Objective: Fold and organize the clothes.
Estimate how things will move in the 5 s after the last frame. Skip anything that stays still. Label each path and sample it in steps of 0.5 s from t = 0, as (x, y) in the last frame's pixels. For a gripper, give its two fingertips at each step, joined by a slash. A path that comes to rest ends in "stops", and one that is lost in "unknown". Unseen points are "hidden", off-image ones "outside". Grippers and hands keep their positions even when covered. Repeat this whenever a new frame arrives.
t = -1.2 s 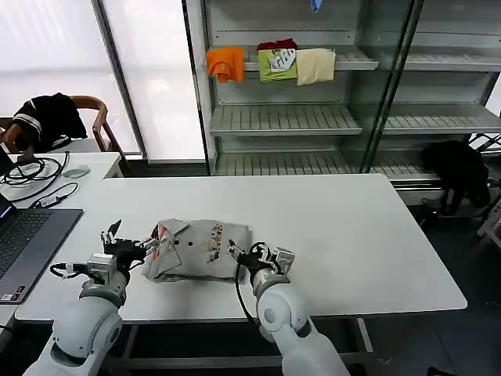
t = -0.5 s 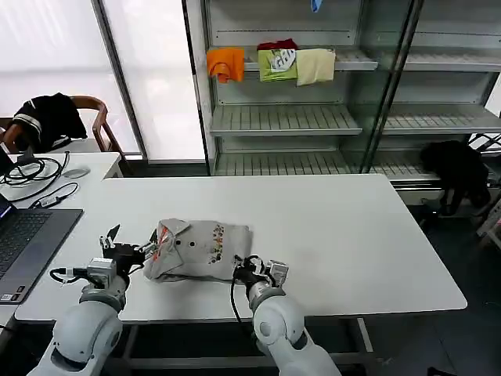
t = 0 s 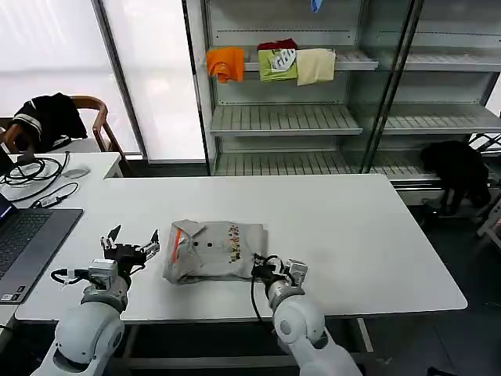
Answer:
gray polo shirt: (216, 251) (249, 248) (263, 246) stops
robot's left gripper: (125, 225)/(156, 228) (129, 227)/(160, 230) (127, 228)/(159, 230) (134, 234)/(166, 235) (139, 240)/(170, 241) (140, 241)/(171, 242) (141, 243)/(172, 244) (141, 245)/(172, 245) (139, 247)/(170, 247) (141, 248)/(172, 248) (138, 245)/(169, 244)
robot's right gripper: (257, 251)/(257, 251) (284, 245)/(308, 248) (303, 227)/(330, 227) (280, 230)/(308, 226) (275, 247)/(303, 245) (274, 255)/(301, 253) (276, 250)/(303, 247) (254, 207)/(282, 202) (238, 211)/(263, 206) (235, 226)/(258, 219) (239, 213)/(263, 208)

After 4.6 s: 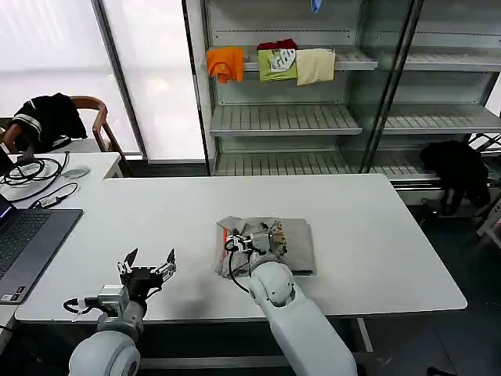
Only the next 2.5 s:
robot's left gripper: (141, 248)/(172, 248) (136, 243)/(168, 242) (132, 233)/(164, 230) (131, 225)/(163, 221) (132, 225)/(163, 221) (137, 226)/(168, 225)
robot's right gripper: (234, 227)/(257, 220) (245, 206)/(270, 201) (307, 197)/(335, 195) (354, 210)/(385, 211) (366, 219)/(398, 221) (368, 225)/(400, 227)

